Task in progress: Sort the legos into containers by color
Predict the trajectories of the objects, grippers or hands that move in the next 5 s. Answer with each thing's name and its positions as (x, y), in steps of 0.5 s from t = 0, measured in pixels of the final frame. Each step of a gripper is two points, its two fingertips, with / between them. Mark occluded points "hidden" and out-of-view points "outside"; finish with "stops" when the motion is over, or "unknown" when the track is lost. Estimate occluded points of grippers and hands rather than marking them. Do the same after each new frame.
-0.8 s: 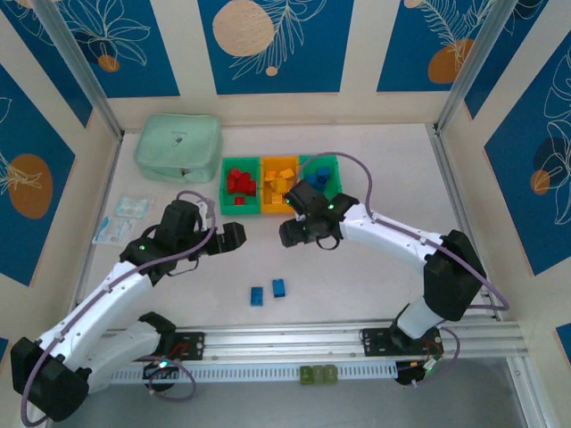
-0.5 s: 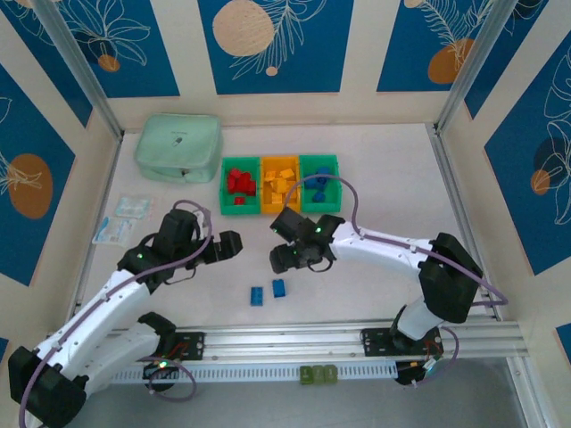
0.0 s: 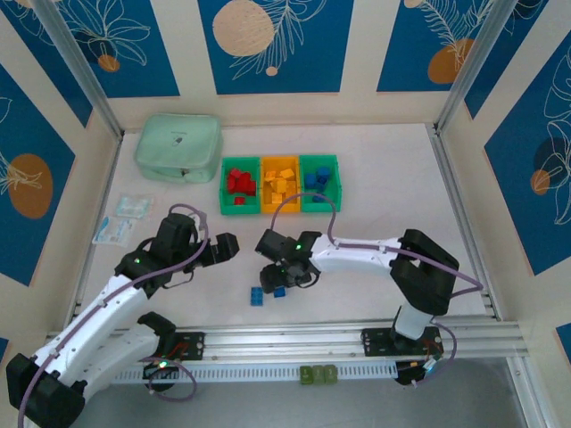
blue lego brick: (278, 288) (282, 280) (285, 274) hidden (325, 189) (327, 195) stops
blue lego brick: (257, 296) (257, 296) (257, 296) (257, 296) (257, 296) (257, 296) (257, 296) (257, 296) (259, 296) (264, 295) (268, 294)
robot's left gripper: (207, 252)/(234, 244) (207, 252)/(234, 244) (209, 252)/(236, 244) (224, 234)/(249, 226) (234, 226)/(259, 217) (234, 222)/(259, 214) (221, 228)/(247, 221) (206, 251)/(234, 242) (196, 260)/(224, 251) stops
robot's right gripper: (272, 285)/(294, 278) (277, 286)/(288, 282) (286, 257)/(295, 255) (314, 184)/(324, 184) (321, 184)/(334, 183) (310, 176)/(328, 174) (289, 215)/(311, 209) (268, 267)/(295, 258) (250, 288)/(277, 276) (251, 296)/(274, 284) (267, 294)/(281, 287)

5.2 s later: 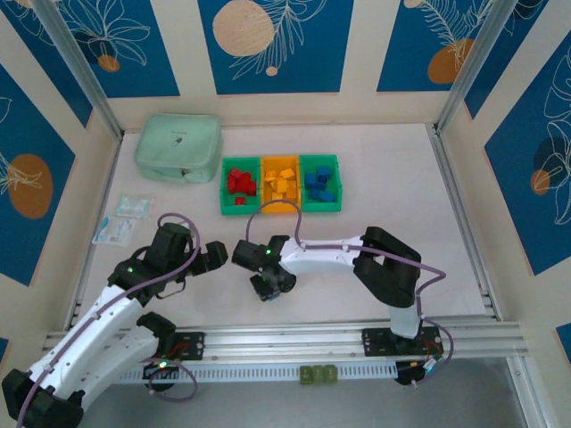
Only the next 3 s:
blue lego brick: (270, 293) hidden hidden hidden hidden (314, 173) (314, 173)
robot's left gripper: (192, 262)/(221, 252) (204, 256)/(232, 246) (226, 232)/(252, 223) (238, 222)/(264, 214) (239, 218)/(265, 211) (197, 204)/(227, 197) (150, 225)/(182, 220)
robot's right gripper: (269, 292)/(278, 287) (279, 257)/(288, 254) (315, 198)/(324, 197) (314, 175)/(323, 175) (311, 173)/(326, 173) (334, 169)/(363, 171) (376, 214)/(407, 221)

